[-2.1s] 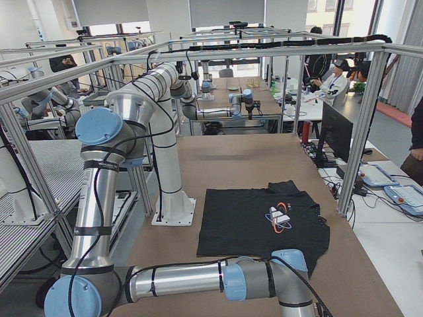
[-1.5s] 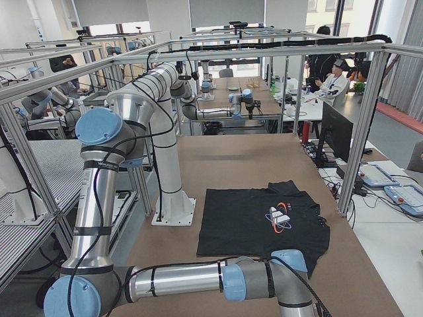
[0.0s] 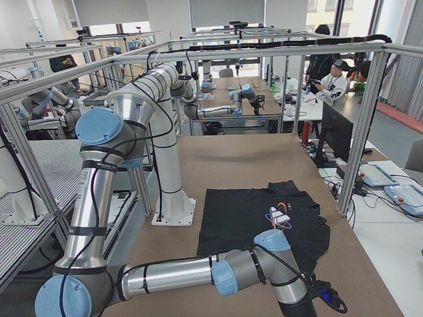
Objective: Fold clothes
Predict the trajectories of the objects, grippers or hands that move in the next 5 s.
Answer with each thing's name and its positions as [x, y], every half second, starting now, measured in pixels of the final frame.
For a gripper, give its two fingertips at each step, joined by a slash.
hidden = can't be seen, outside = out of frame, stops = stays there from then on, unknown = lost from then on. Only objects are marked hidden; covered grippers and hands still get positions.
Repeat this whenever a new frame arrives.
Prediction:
left gripper: [258, 116]/[258, 115] [267, 124]/[266, 122] [275, 133]/[275, 131] [286, 151]/[285, 150] [290, 169]/[290, 167] [290, 179]/[290, 177] [290, 182]/[290, 180] [290, 181]/[290, 180] [291, 179]/[291, 178] [290, 181]/[290, 180] [287, 190]/[287, 190]
right gripper: outside outside [336, 314]/[340, 309] [328, 291]/[331, 286] [323, 279]/[325, 274] [320, 276]/[322, 271] stops

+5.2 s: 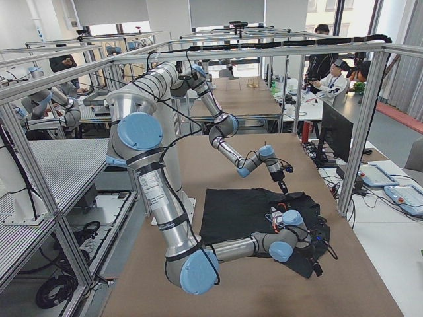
left gripper: [286, 195]/[286, 194] [290, 197]/[290, 195] [290, 197]/[290, 195] [290, 196]/[290, 194] [290, 196]/[290, 194] [291, 195]/[291, 193] [292, 194]/[292, 192] [288, 194]/[288, 192] [283, 194]/[282, 192] [277, 194]/[277, 192] [259, 192]/[259, 190]
right gripper: [319, 276]/[321, 271] [317, 277]/[320, 272] [314, 276]/[316, 273] [310, 276]/[312, 273] [306, 276]/[307, 274] [304, 266]/[306, 264] [299, 238]/[301, 237] [291, 231]/[292, 230] [282, 231]/[284, 229] [273, 231]/[275, 228] [250, 236]/[253, 233]

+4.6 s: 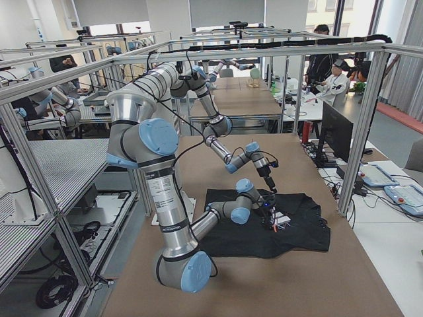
left gripper: [276, 193]/[275, 192] [252, 192]/[252, 190] [228, 190]/[230, 188] [218, 189]/[221, 187] [212, 189]/[214, 187] [211, 190]/[212, 188] stops
right gripper: [270, 230]/[272, 227] [242, 238]/[245, 235] [214, 246]/[219, 243] [207, 250]/[213, 246] [204, 252]/[210, 249] [204, 252]/[210, 249] [204, 252]/[210, 249] [204, 252]/[210, 249] [204, 252]/[210, 249] [199, 258]/[205, 255] [195, 260]/[201, 257]

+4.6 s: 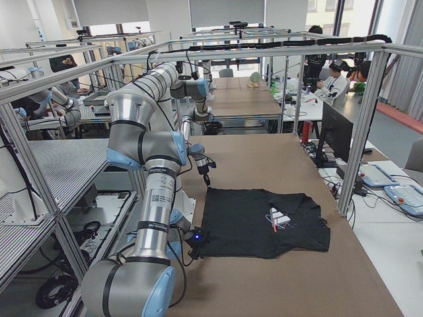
black t-shirt: [260, 223] [260, 223] [260, 223] [261, 223] [262, 220] [264, 217] [263, 214] [256, 213] [249, 213] [247, 213] [251, 214]
left gripper: [210, 188]/[210, 188] [210, 188]/[210, 188] [210, 188]/[210, 188] [210, 188]/[210, 187] [214, 177]/[214, 177] [218, 166]/[219, 165] [223, 157]/[223, 156] [228, 155]/[228, 154] [232, 152]/[233, 151] [243, 154]/[243, 153] [260, 161]/[261, 160]
right gripper: [197, 260]/[203, 258] [193, 260]/[200, 257] [191, 259]/[197, 256] [196, 253]/[198, 252] [204, 244]/[205, 243] [212, 235]/[213, 234] [219, 228]/[220, 228] [224, 228]/[225, 227] [229, 227]/[230, 227] [239, 228]/[240, 228] [255, 231]/[256, 230]

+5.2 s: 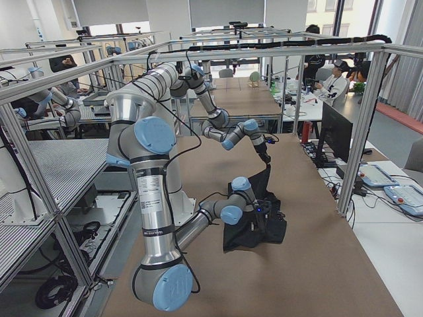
black t-shirt: [253, 215] [254, 217] [255, 218] [256, 220] [256, 221] [256, 221] [256, 216] [261, 211] [274, 210] [279, 210] [279, 210]
left gripper: [268, 164]/[269, 164] [257, 169]/[258, 168] [247, 173]/[248, 171] [236, 177]/[237, 175] [232, 182]/[233, 180] [228, 186]/[229, 185] [240, 181]/[241, 180] [260, 177]/[260, 176] [286, 181]/[287, 180] [292, 180]/[293, 178] [287, 176]/[288, 175]
right gripper: [262, 232]/[264, 232] [257, 231]/[259, 230] [252, 230]/[255, 228] [246, 229]/[250, 226] [245, 228]/[249, 226] [245, 228]/[249, 225] [245, 228]/[249, 225] [244, 228]/[248, 225] [243, 228]/[247, 226] [246, 231]/[249, 228] [249, 234]/[253, 231]

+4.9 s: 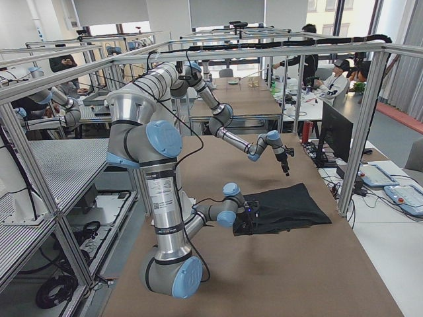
black t-shirt: [279, 210] [279, 210] [279, 210] [279, 210] [278, 210] [270, 212] [264, 215] [260, 218] stops
right gripper: [249, 234]/[252, 231] [250, 235]/[253, 232] [250, 237]/[254, 233] [251, 236]/[253, 233] [249, 233]/[250, 232] [237, 230]/[239, 229] [229, 231]/[231, 229] [223, 234]/[226, 232] [221, 232]/[224, 230] stops

